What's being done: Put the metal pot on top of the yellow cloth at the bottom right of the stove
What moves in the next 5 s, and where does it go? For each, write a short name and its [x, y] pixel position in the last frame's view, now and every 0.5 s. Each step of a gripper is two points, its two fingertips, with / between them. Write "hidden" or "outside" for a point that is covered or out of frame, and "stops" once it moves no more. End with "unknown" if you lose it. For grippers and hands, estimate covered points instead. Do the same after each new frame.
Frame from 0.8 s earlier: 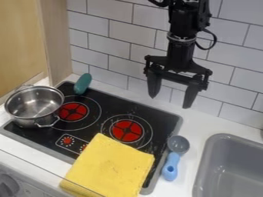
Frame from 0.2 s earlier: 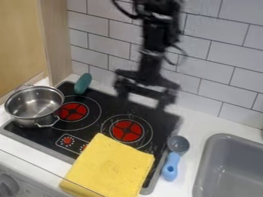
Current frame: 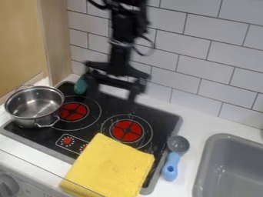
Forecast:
metal pot: [35, 107] [35, 107] [35, 107] [35, 107] [36, 108] [28, 98] [52, 111] [87, 131] [108, 149] [107, 160] [108, 163]
black robot gripper: [91, 96]/[129, 107] [46, 95]/[83, 101] [43, 110]/[78, 108] [49, 113]/[74, 111] [55, 116]/[70, 114] [51, 107]/[60, 108] [78, 121]/[86, 122] [114, 142]/[123, 143] [136, 160]/[145, 162] [133, 172]/[142, 175] [126, 168]/[149, 174]

